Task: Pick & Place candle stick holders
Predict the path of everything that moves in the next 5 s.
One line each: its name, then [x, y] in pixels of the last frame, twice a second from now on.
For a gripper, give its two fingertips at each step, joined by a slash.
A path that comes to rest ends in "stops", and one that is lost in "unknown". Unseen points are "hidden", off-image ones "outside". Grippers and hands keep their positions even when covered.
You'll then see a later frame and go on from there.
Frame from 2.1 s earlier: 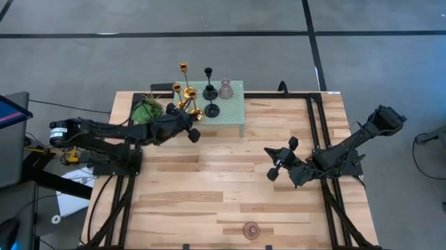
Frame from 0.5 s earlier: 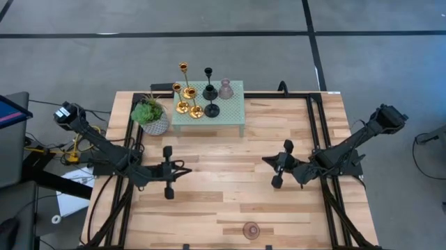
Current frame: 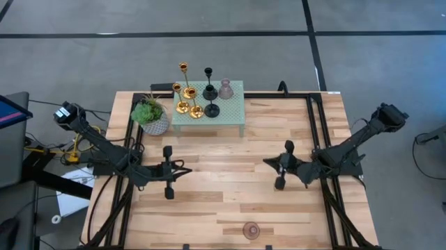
pink glass candle holder: [251, 231] [251, 231] [251, 231] [251, 231] [251, 231] [251, 231] [251, 231] [253, 231] [252, 224] [247, 199] [247, 198]
robot's right gripper: [263, 160]/[263, 160] [279, 201]/[279, 201] [270, 226]/[270, 226] [261, 235]/[261, 233] [257, 237]/[257, 225] [253, 238]/[252, 225] [252, 236]/[251, 230] [251, 234]/[251, 230] [250, 225]/[251, 221] [247, 200]/[249, 196] [251, 200]/[252, 196]

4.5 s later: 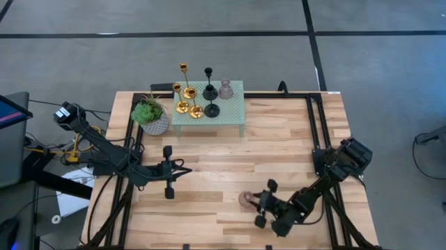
pink glass candle holder: [247, 199] [247, 198] [247, 197] [247, 196] [246, 195] [246, 194] [245, 192] stops
robot's right gripper: [247, 200]/[249, 196] [251, 200]/[252, 196] [254, 202]/[255, 199] [252, 206]/[252, 203] [250, 210]/[253, 199] [250, 202]/[253, 191] [245, 198]/[248, 187] [240, 193]/[244, 182] [241, 192]/[243, 186] stops

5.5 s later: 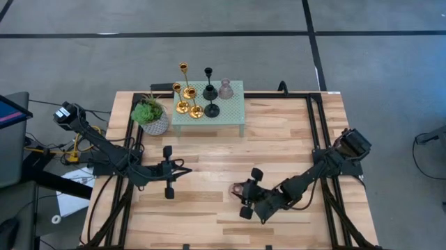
pink glass candle holder: [237, 190] [233, 164] [230, 130] [229, 115] [228, 112] [227, 109] stops
robot's right gripper: [232, 192]/[234, 186] [230, 167]/[232, 161] [222, 130]/[224, 125] [222, 112]/[225, 107] [226, 103]/[228, 99] [224, 104]/[229, 94] [231, 120]/[233, 111] [224, 139]/[224, 138] [224, 149]/[224, 149] [217, 147]/[217, 147] [222, 143]/[222, 143]

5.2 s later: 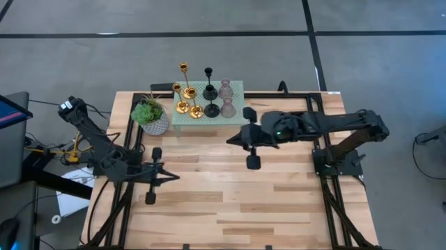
robot's left gripper: [181, 177]/[181, 177] [172, 181]/[172, 181] [173, 183]/[173, 183] [184, 171]/[184, 171] [182, 162]/[182, 163] [184, 152]/[184, 152] [176, 146]/[176, 147] [159, 146]/[159, 147] [160, 145]/[160, 145] [166, 148]/[166, 148] [177, 154]/[177, 154]
robot's right gripper: [227, 142]/[227, 142] [246, 143]/[246, 143] [256, 157]/[256, 157] [285, 152]/[285, 152] [296, 154]/[296, 154] [305, 149]/[305, 149] [306, 146]/[306, 146] [298, 148]/[298, 148] [298, 147]/[298, 147] [290, 146]/[290, 146] [288, 148]/[288, 148]

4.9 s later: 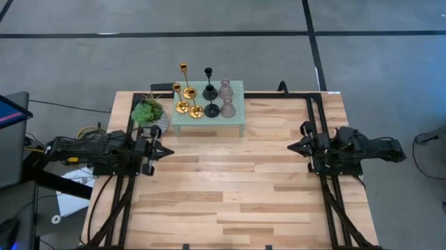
robot's right gripper: [288, 147]/[288, 147] [288, 149]/[288, 149] [288, 149]/[288, 149] [286, 152]/[286, 152] [281, 155]/[281, 155] stops

